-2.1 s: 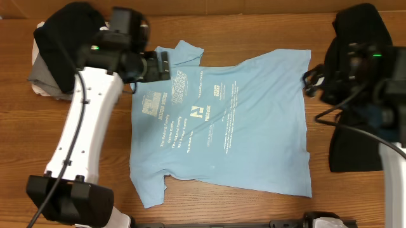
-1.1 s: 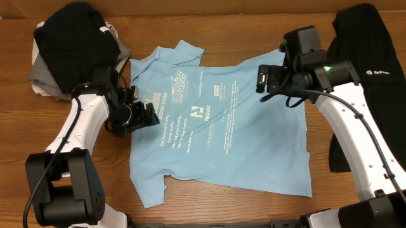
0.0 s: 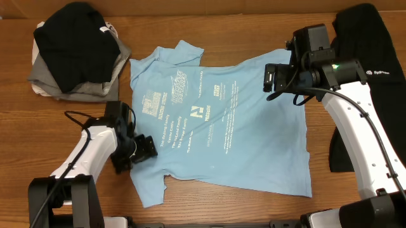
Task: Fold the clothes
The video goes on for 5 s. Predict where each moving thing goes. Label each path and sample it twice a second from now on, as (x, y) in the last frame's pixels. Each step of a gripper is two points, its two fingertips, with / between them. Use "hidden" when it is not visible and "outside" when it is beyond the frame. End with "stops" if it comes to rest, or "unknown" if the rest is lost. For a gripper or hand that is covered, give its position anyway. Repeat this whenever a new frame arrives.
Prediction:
light blue printed T-shirt: (219, 125) (219, 125) (219, 125) (221, 124) (227, 122) (231, 122) stops
robot's left gripper: (132, 166)/(155, 155) (128, 140)/(150, 129) (136, 136)/(149, 130) (154, 135)/(154, 135) (187, 112)/(187, 112) (181, 125)/(201, 123) (173, 111)/(181, 109) (181, 114)/(191, 113) (188, 108)/(198, 106) (189, 97)/(199, 96) (190, 103)/(199, 104)

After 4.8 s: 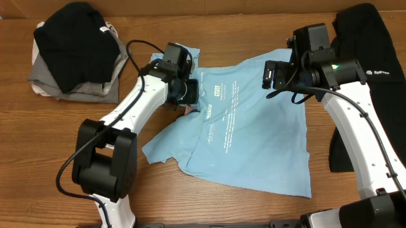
light blue printed T-shirt: (232, 122) (232, 122) (232, 122) (232, 122) (232, 122) (232, 122) (231, 122) (227, 121) (219, 120) (214, 120) (213, 120)
robot's left gripper: (188, 98)/(198, 98) (189, 107)/(197, 107) (193, 101)/(201, 102) (191, 108)/(199, 109) (192, 102)/(200, 103) (192, 103)/(200, 104) (191, 107)/(192, 107) (143, 102)/(144, 102) (110, 123)/(110, 123) (80, 133)/(93, 129) (103, 83)/(122, 75)
robot's right gripper: (264, 80)/(296, 83) (264, 80)/(296, 83) (264, 80)/(296, 83) (264, 81)/(297, 84) (264, 81)/(297, 84) (264, 81)/(296, 84) (264, 82)/(297, 85) (264, 82)/(296, 85) (265, 84)/(297, 87) (264, 80)/(296, 83) (278, 74)/(314, 83)

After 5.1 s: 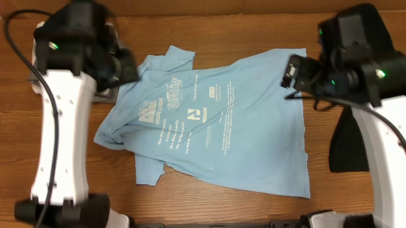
light blue printed T-shirt: (213, 120) (213, 120) (213, 120) (213, 120) (216, 117) (219, 114) (222, 109) stops
robot's left gripper: (118, 82)/(138, 75) (137, 131)/(158, 125) (139, 191)/(156, 182) (145, 191)/(156, 181) (145, 179)/(154, 172) (150, 157)/(150, 157) (153, 106)/(153, 106) (157, 101)/(158, 101) (159, 103)/(160, 102) (164, 107)/(164, 107) (164, 107)/(164, 107)
robot's right gripper: (288, 80)/(325, 92) (312, 102)/(352, 120) (280, 115)/(314, 126) (278, 118)/(312, 126) (278, 116)/(312, 124) (279, 119)/(312, 128) (280, 135)/(314, 148) (269, 161)/(292, 175) (269, 172)/(287, 190) (268, 183)/(280, 196) (268, 190)/(280, 202)

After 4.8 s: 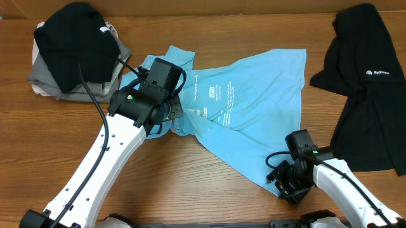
robot's left gripper: (164, 108)/(164, 107) (166, 108)/(167, 108) (169, 110)/(169, 110) (170, 108)/(171, 108) (171, 111)/(171, 111) (163, 101)/(163, 101) (146, 128)/(146, 128) (132, 153)/(132, 153) (139, 126)/(139, 126) (147, 120)/(147, 120) (139, 111)/(139, 111)
robot's right gripper: (268, 185)/(280, 198) (268, 187)/(279, 198) (274, 192)/(281, 199) (274, 195)/(276, 197) (281, 167)/(281, 167) (322, 125)/(322, 125) (333, 129)/(333, 129) (334, 123)/(334, 123) (331, 115)/(331, 115) (318, 106)/(318, 106) (315, 97)/(315, 97)

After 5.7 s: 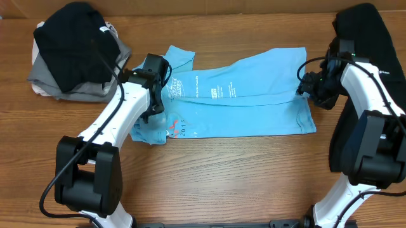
robot's left gripper: (129, 114)/(147, 109) (141, 53)/(170, 53) (159, 48)/(183, 50) (167, 47)/(186, 48) (169, 50)/(183, 50) (171, 53)/(172, 53) (169, 46)/(170, 46) (168, 49)/(168, 48) (167, 52)/(167, 52) (165, 54)/(165, 54) (158, 55)/(158, 55)
robot's right gripper: (296, 96)/(313, 105) (295, 57)/(324, 67) (293, 67)/(323, 76) (294, 64)/(323, 72) (294, 63)/(323, 72) (294, 62)/(323, 71) (293, 42)/(319, 48) (288, 53)/(309, 56) (292, 55)/(304, 57) (298, 57)/(301, 58) (306, 54)/(306, 54)

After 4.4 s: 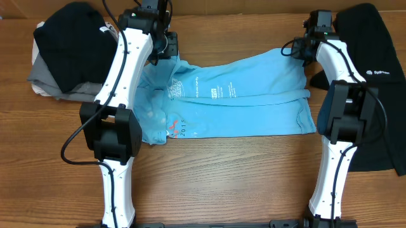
light blue printed T-shirt: (219, 99) (218, 99) (217, 106) (215, 112) (213, 114) (210, 114) (209, 114) (209, 114) (204, 114) (197, 114) (196, 114)
robot's left gripper: (166, 54)/(166, 54) (159, 53)/(159, 53) (154, 72)/(154, 72) (152, 97)/(152, 97) (132, 104)/(154, 103) (126, 71)/(151, 66) (123, 56)/(150, 51) (123, 51)/(151, 45) (121, 50)/(151, 45) (120, 50)/(151, 45) (135, 83)/(161, 80)
robot's right gripper: (297, 56)/(301, 57) (303, 57)/(303, 57) (309, 75)/(309, 75) (323, 98)/(323, 98) (306, 114)/(319, 120) (289, 111)/(304, 115) (298, 118)/(299, 119) (311, 104)/(312, 104) (255, 103)/(256, 103) (214, 105)/(227, 105) (226, 93)/(253, 95)

